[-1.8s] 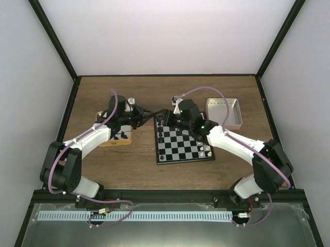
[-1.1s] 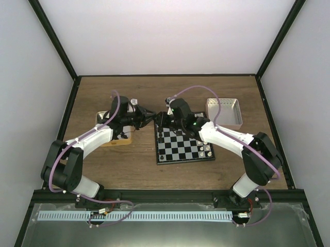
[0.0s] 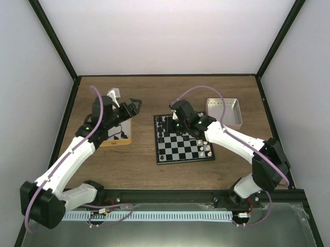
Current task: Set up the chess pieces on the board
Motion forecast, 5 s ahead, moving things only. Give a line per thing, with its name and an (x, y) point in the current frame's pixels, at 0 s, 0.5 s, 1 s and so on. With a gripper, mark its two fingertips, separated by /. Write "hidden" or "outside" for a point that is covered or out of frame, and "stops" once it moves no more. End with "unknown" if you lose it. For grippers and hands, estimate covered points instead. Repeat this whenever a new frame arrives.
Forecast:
robot's left gripper: (130, 108)/(142, 102) (99, 100)/(118, 96) (94, 104)/(114, 99) (92, 104)/(113, 100) (92, 104)/(113, 100) (93, 104)/(113, 100) (108, 113)/(123, 109) (114, 131)/(125, 126) (119, 134)/(125, 131) (121, 132)/(123, 131) (118, 124)/(119, 123)
robot's right gripper: (163, 126)/(164, 126) (160, 145)/(161, 144) (161, 147)/(162, 147) (162, 148)/(163, 147) (161, 147)/(163, 147) (158, 145)/(165, 144) (160, 135)/(168, 135) (161, 135)/(168, 135) (163, 135)/(170, 135) stops

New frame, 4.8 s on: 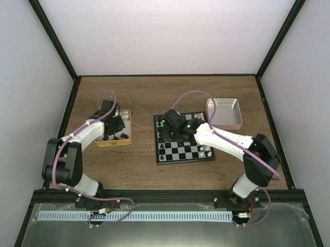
robot's left gripper: (118, 127)/(119, 127) (133, 123)/(134, 123) (159, 127)/(161, 127) (167, 122)/(168, 122) (164, 124)/(166, 125) (164, 122)/(165, 122) (164, 122)/(167, 123) (162, 116)/(167, 117) (113, 108)/(129, 106) (106, 109)/(119, 114) (113, 109)/(122, 117)
robot's right gripper: (163, 135)/(170, 135) (171, 131)/(178, 132) (190, 127)/(197, 131) (195, 129)/(202, 133) (195, 130)/(202, 134) (194, 131)/(201, 135) (193, 132)/(201, 135) (193, 132)/(200, 136) (192, 130)/(199, 134) (190, 129)/(198, 133) (189, 129)/(197, 133)

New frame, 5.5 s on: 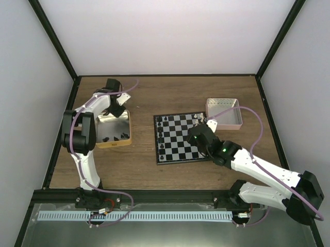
yellow metal tin: (113, 129) (117, 131) (120, 130) (124, 126) stops
black chess pawn: (106, 139) (114, 143) (118, 138) (121, 122) hidden hidden hidden hidden hidden hidden hidden
black chess bishop: (116, 139) (124, 138) (125, 134) (123, 124) (122, 121) (121, 122) hidden hidden hidden hidden hidden
black chess pawn: (123, 136) (129, 134) (131, 130) (132, 122) (133, 119) (133, 119) (133, 119) (133, 119) (133, 119) hidden hidden
black chess knight: (126, 136) (132, 134) (134, 130) (135, 124) (136, 122) (136, 122) (136, 122) (136, 122) (136, 122) hidden hidden
robot's left gripper: (114, 110)/(119, 113) (111, 113)/(114, 114) (108, 116)/(108, 116) (106, 122)/(107, 122) (102, 121)/(108, 119) (114, 118)/(120, 116) (117, 124)/(122, 121) (118, 120)/(120, 120) (135, 112)/(137, 112) (164, 118)/(165, 120) (165, 121)/(166, 124)
robot's right gripper: (189, 129)/(197, 133) (189, 128)/(197, 131) (189, 127)/(197, 131) (189, 127)/(197, 131) (189, 127)/(197, 130) (187, 129)/(195, 132) (187, 129)/(195, 132) (188, 129)/(196, 133) (180, 125)/(188, 127) (166, 117)/(173, 116) (164, 119)/(168, 118)

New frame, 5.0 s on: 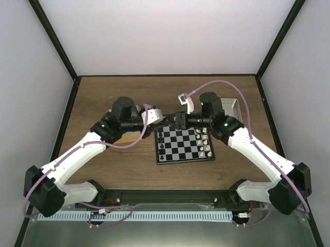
black chess pawn: hidden hidden hidden (171, 110) (171, 109) (171, 107) (166, 104) hidden hidden hidden hidden
black chess bishop: hidden hidden hidden (174, 110) (174, 109) (174, 107) (176, 108) hidden hidden hidden (160, 129)
robot's left gripper: (165, 121)/(166, 124) (165, 123)/(166, 125) (162, 118)/(167, 131) (163, 107)/(168, 113) (168, 105)/(169, 107) (170, 106)/(170, 107) (166, 105)/(166, 105) (146, 104)/(146, 104) (144, 106)/(144, 106) stops
robot's right gripper: (164, 120)/(168, 119) (165, 122)/(165, 122) (169, 121)/(170, 121) (177, 113)/(177, 113) (178, 106)/(178, 106) (177, 105)/(177, 105) (178, 106)/(178, 106) (174, 131)/(175, 130) (168, 128)/(168, 128) stops

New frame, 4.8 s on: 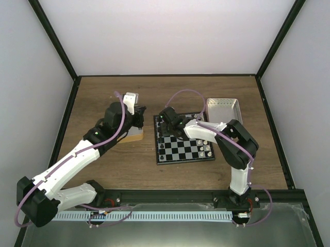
robot's left gripper: (144, 108)/(144, 108) (144, 108)/(145, 108) (144, 108)/(145, 108) (146, 109)/(147, 109) (164, 120)/(164, 120) (169, 130)/(169, 131) (167, 132)/(167, 132) (166, 133)/(167, 134) (165, 132)/(168, 133) (160, 116)/(166, 118) (125, 115)/(132, 113)
robot's right gripper: (166, 128)/(166, 128) (165, 127)/(166, 127) (166, 127)/(166, 127) (163, 124)/(167, 124) (181, 123)/(187, 124) (197, 126)/(203, 128) (198, 128)/(204, 130) (196, 128)/(203, 130) stops

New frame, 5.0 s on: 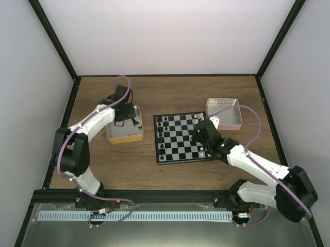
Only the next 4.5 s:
black chess pawn: (133, 119) (133, 119) (133, 119) hidden hidden hidden hidden hidden hidden (168, 139)
robot's left gripper: (125, 115)/(132, 113) (129, 118)/(133, 117) (131, 117)/(132, 117) (128, 111)/(128, 111) (156, 116)/(157, 116) (169, 134)/(169, 134) (169, 137)/(170, 137) (168, 137)/(169, 137) (167, 138)/(169, 139) (165, 129)/(171, 130)
robot's right gripper: (195, 128)/(201, 131) (195, 128)/(201, 131) (194, 129)/(201, 131) (194, 129)/(201, 131) (200, 125)/(206, 128) (207, 125)/(214, 129) stops

